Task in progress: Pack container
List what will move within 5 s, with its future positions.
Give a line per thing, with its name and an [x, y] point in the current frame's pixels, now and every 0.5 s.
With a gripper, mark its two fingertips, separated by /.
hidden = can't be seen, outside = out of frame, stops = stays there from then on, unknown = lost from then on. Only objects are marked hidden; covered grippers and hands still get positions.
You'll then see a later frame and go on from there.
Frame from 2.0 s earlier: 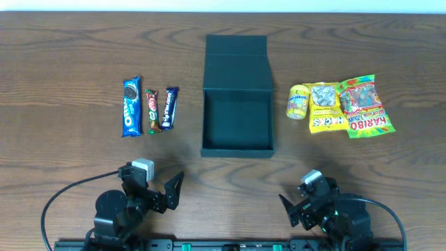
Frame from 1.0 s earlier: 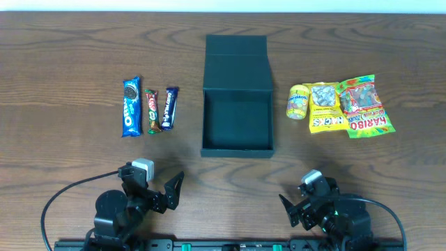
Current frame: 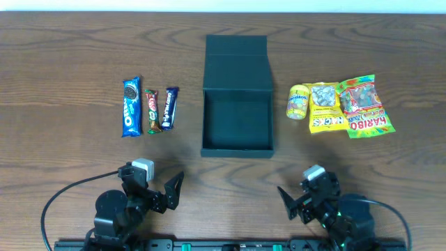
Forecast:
green Haribo candy bag: [365, 107] [365, 107] [365, 107] [365, 107] [365, 107] [365, 105] [366, 104] [366, 105] [366, 101] [366, 99] [365, 97]
right gripper: [278, 187]/[302, 181] [271, 174]/[293, 165] [294, 145]/[316, 137] [335, 126]/[344, 105] [361, 110]/[369, 89] [355, 107]/[359, 87] [357, 105]/[360, 87] [352, 101]/[355, 82] [340, 91]/[343, 65] [356, 93]/[363, 71] [349, 97]/[354, 78]

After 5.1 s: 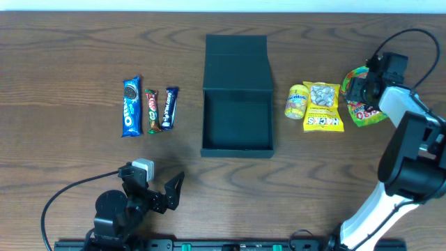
green Haribo candy bag: [365, 97] [363, 92] [345, 86] [263, 99] [233, 119] [233, 130] stops
left gripper: [148, 165]/[183, 173] [148, 165]/[183, 173] [148, 165]/[183, 173] [148, 165]/[183, 173] [148, 165]/[183, 173] [148, 165]/[183, 173] [148, 165]/[183, 173] [151, 166]/[184, 172] [157, 167]/[185, 172] [162, 169]/[187, 171] [154, 158]/[178, 159]
right gripper: [348, 98]/[352, 79] [353, 94]/[356, 80] [338, 91]/[341, 76] [262, 106]/[260, 90] [232, 124]/[226, 110] [234, 125]/[225, 109] [229, 129]/[220, 113] [239, 143]/[230, 125] [259, 165]/[250, 142] [279, 187]/[271, 159] [289, 197]/[280, 166]

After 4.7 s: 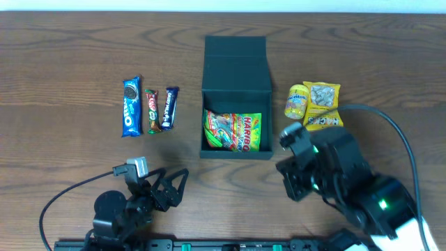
blue Oreo pack: [131, 107] [131, 107] [131, 107] [131, 107] [131, 107] [130, 108] [128, 96] [142, 77] [204, 93] [240, 104] [238, 107]
left gripper: [164, 169]/[187, 171] [147, 150]/[172, 151] [129, 130]/[157, 131] [116, 114]/[144, 115] [118, 114]/[144, 114] [120, 114]/[140, 114] [119, 103]/[136, 104] [134, 85]/[150, 89] [199, 91]/[206, 103] [238, 91]/[237, 112] [223, 89]/[225, 111]
right gripper: [287, 195]/[279, 165] [290, 198]/[280, 166] [293, 201]/[282, 168] [294, 203]/[281, 170] [285, 204]/[269, 175] [284, 200]/[270, 172] [292, 192]/[284, 164] [308, 181]/[308, 155] [314, 182]/[317, 156] [318, 183]/[322, 157] [317, 175]/[321, 150]

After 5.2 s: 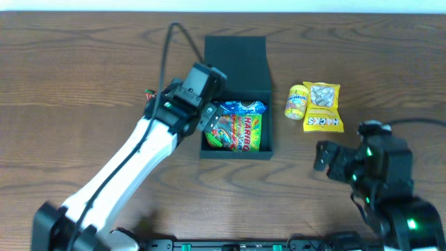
yellow Hacks candy bag: [323, 107] [323, 107] [328, 98] [335, 88] [287, 93] [244, 114] [245, 121] [245, 122] [234, 125] [226, 128] [227, 128]
left gripper: [208, 91]/[217, 109] [193, 118]/[213, 128] [190, 123]/[212, 131] [190, 123]/[212, 131] [191, 121]/[213, 127] [164, 143]/[189, 146] [159, 148]/[186, 152] stops
right gripper: [316, 168]/[321, 143] [316, 123]/[322, 98] [321, 111]/[326, 89] [328, 107]/[331, 89] [287, 116]/[288, 100] [241, 129]/[241, 114] [238, 135]/[237, 119] [238, 135]/[237, 119] [224, 141]/[222, 121] [215, 145]/[212, 122] [223, 140]/[220, 118]

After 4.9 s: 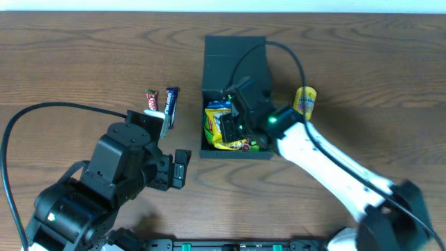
yellow Hacks candy bag: [226, 128] [231, 128] [235, 128] [241, 128] [245, 128] [248, 128] stops
right gripper: [225, 139]/[222, 117] [216, 141]/[213, 121] [226, 135]/[223, 116] [233, 139]/[231, 121] [240, 141]/[237, 123] [244, 135]/[241, 113] [246, 131]/[244, 110] [267, 113]/[268, 91] [295, 105]/[302, 83] [293, 105]/[300, 86] [286, 102]/[290, 82]

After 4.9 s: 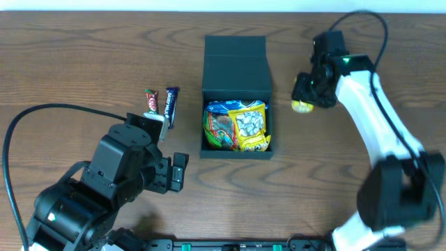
yellow Mentos bottle: [304, 96] [267, 114] [229, 133] stops
left gripper: [157, 150]/[183, 154] [149, 157]/[179, 162] [141, 164]/[176, 170] [138, 152]/[170, 156] [152, 128]/[179, 131] [157, 114]/[182, 115] [161, 102]/[185, 103] [163, 103]/[183, 103] [164, 103]/[179, 104] [164, 103]/[176, 104] [164, 105]/[176, 105]
right gripper: [293, 98]/[299, 78] [255, 118]/[256, 99] [216, 139]/[213, 120] [244, 129]/[243, 103] [264, 125]/[265, 96] [266, 127]/[266, 97] [267, 129]/[267, 99] [267, 130]/[267, 99] [268, 130]/[267, 99] [268, 130]/[268, 99] [271, 130]/[271, 100]

